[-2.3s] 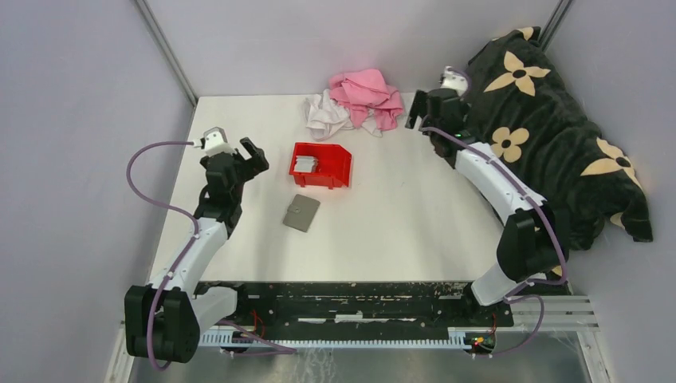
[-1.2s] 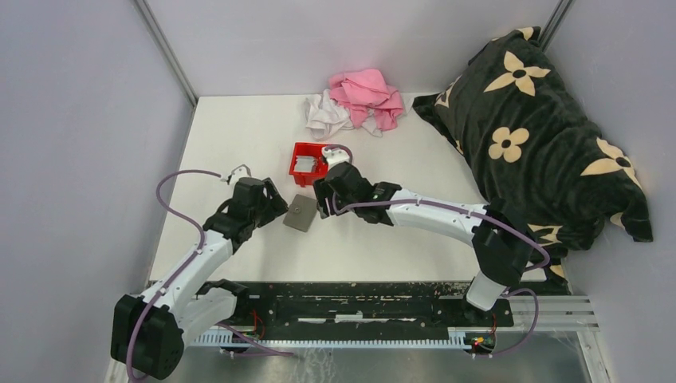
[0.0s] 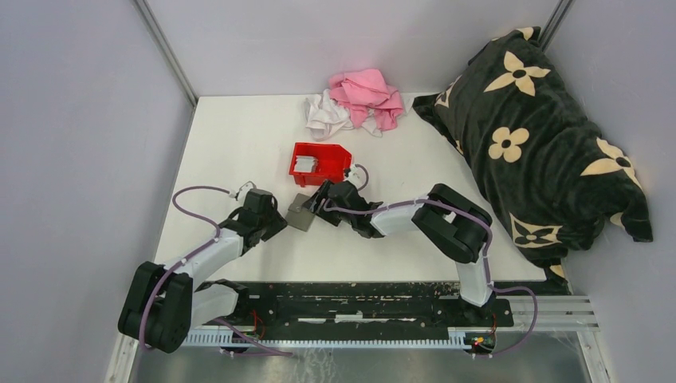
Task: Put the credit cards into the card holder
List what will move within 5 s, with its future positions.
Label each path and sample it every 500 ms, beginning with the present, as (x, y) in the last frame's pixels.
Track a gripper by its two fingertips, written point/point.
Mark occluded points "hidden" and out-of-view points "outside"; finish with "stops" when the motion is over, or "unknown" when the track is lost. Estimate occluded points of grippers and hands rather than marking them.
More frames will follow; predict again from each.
grey card holder: (301, 213) (296, 210) (296, 211) (307, 218) (310, 222) (314, 226) (317, 227) (323, 228) (328, 228) (332, 228) (337, 228)
robot's left gripper: (276, 228)/(285, 222) (279, 227)/(287, 221) (280, 226)/(290, 219) (276, 223)/(292, 212) (296, 221)/(313, 213) (297, 226)/(316, 222) (302, 226)/(316, 224) (305, 221)/(315, 220) (293, 230)/(297, 230) (292, 233)/(301, 231) (301, 231)/(312, 227)
robot's right gripper: (304, 205)/(317, 213) (300, 204)/(310, 210) (304, 209)/(304, 209) (318, 213)/(318, 213) (321, 217)/(321, 217) (323, 219)/(323, 219) (326, 221)/(326, 221) (331, 220)/(331, 220) (337, 222)/(337, 222) (346, 223)/(352, 222) (352, 217)/(361, 216)

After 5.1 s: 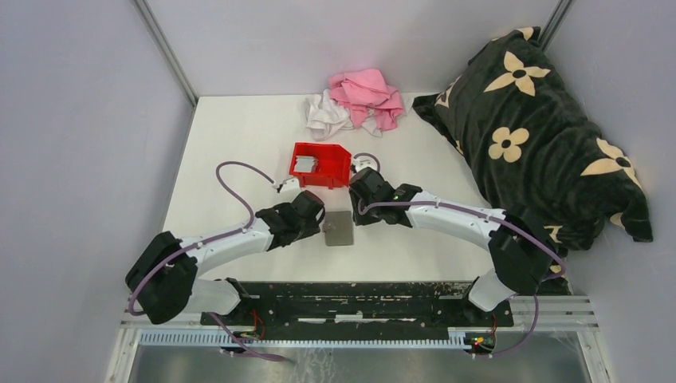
grey card holder: (338, 227) (338, 228) (337, 229) (336, 230) (330, 230) (324, 229) (318, 225) stops
robot's left gripper: (303, 227)/(314, 224) (311, 204)/(321, 201) (320, 206)/(330, 204) (316, 214)/(325, 212) (306, 224)/(315, 222) (298, 236)/(306, 234) (301, 238)/(309, 235) (298, 216)/(309, 212) (282, 208)/(302, 200) (273, 202)/(287, 192) (279, 198)/(292, 188)
robot's right gripper: (354, 218)/(359, 217) (354, 241)/(354, 241) (349, 245)/(349, 245) (351, 247)/(351, 247) (352, 238)/(352, 238) (341, 219)/(341, 219) (325, 206)/(325, 206) (315, 197)/(339, 185) (300, 144)/(322, 132) (319, 155)/(327, 149) (332, 168)/(333, 168)

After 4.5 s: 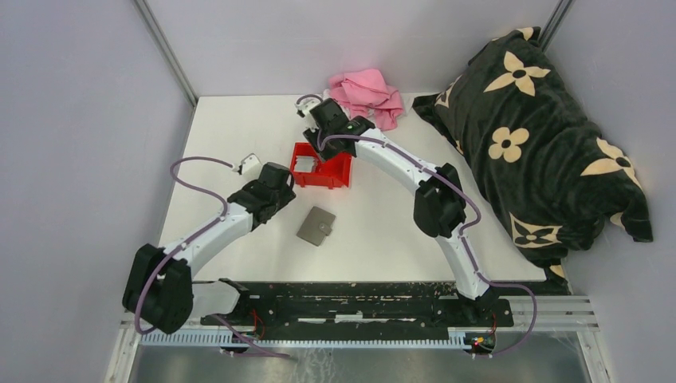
red plastic bin: (321, 165) (321, 165) (323, 172) (323, 176) stops
robot's left gripper: (274, 202)/(287, 192) (279, 197)/(292, 187) (273, 194)/(286, 184) (274, 189)/(287, 179) (273, 185)/(286, 174) (273, 193)/(285, 181) (275, 190)/(286, 178) (279, 190)/(289, 178) stops
robot's right gripper: (321, 155)/(329, 150) (331, 169)/(332, 169) (325, 184)/(326, 184) (317, 188)/(322, 186) (307, 159)/(321, 151) (304, 167)/(317, 161) (303, 163)/(313, 160) (304, 162)/(310, 161) (304, 162)/(309, 161) (304, 161)/(307, 161) (313, 157)/(313, 157)

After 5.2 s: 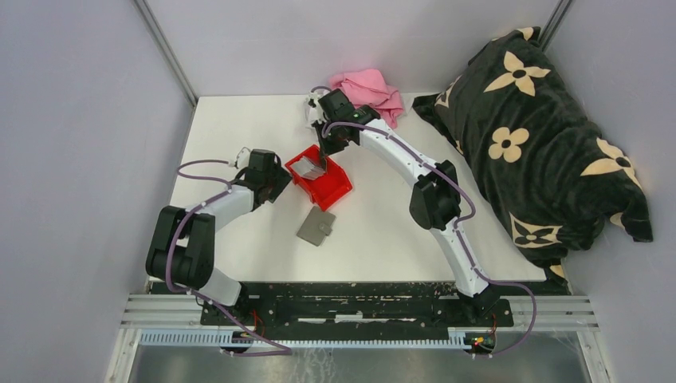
black credit card: (322, 161) (330, 164) (338, 181) (339, 207) (332, 211) (327, 207) (326, 205) (318, 203) (312, 197) (306, 191) (307, 191)
robot's left gripper: (281, 189)/(291, 177) (279, 176)/(291, 163) (305, 185)/(317, 180) (321, 195)/(326, 196) (323, 201)/(327, 201) (324, 204)/(327, 204) (325, 207)/(325, 207) (317, 204)/(317, 204) (313, 196)/(313, 196) stops
robot's right gripper: (321, 156)/(321, 156) (330, 153)/(330, 153) (346, 176)/(346, 176) (350, 199)/(350, 199) (342, 201)/(342, 201) (339, 196)/(339, 196) (337, 195)/(338, 196) (341, 196)/(348, 199) (322, 204)/(329, 207) (315, 198)/(321, 203) (310, 186)/(314, 191)

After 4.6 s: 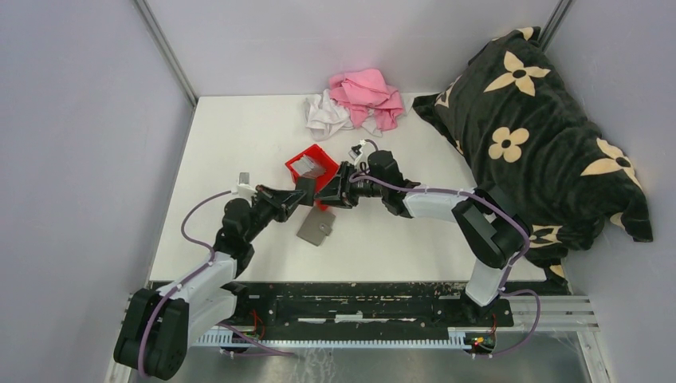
black credit card: (305, 191) (307, 191) (308, 192) (309, 199) (313, 213) (318, 226) (329, 229) (341, 229) (340, 226) (337, 222) (336, 221)
robot's left gripper: (307, 192)/(307, 192) (309, 195)/(309, 195) (309, 191)/(309, 191) (296, 203)/(300, 192) (288, 219)/(290, 216) (296, 231)/(297, 230) (302, 229)/(303, 228) stops
robot's right gripper: (315, 197)/(320, 202) (310, 186)/(314, 191) (309, 188)/(310, 188) (313, 195)/(313, 195) (313, 210)/(313, 210) (316, 221)/(316, 221) (330, 223)/(330, 223) (342, 223)/(342, 223) (341, 221)/(341, 221) (336, 219)/(336, 219) (334, 218)/(334, 218)

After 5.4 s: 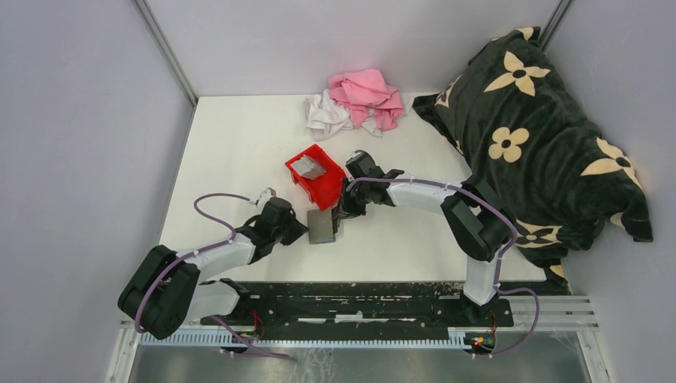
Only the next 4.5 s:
grey card holder: (322, 226) (321, 227) (324, 229) (322, 231) (320, 234) (316, 237) (312, 239) stops
black credit card: (335, 220) (329, 220) (319, 227) (317, 231) (314, 234) (312, 237) stops
robot's left gripper: (305, 229)/(306, 229) (304, 231)/(304, 231) (310, 231)/(310, 231) (320, 229)/(321, 229) (306, 241)/(311, 237) (285, 248)/(294, 242) (281, 245)/(289, 238) (281, 241)/(291, 231) (284, 238)/(295, 227) (283, 234)/(295, 223)
robot's right gripper: (333, 218)/(333, 218) (326, 215)/(326, 215) (319, 224)/(319, 224) (324, 225)/(324, 225) (316, 230)/(316, 230) (308, 236)/(308, 236) stops

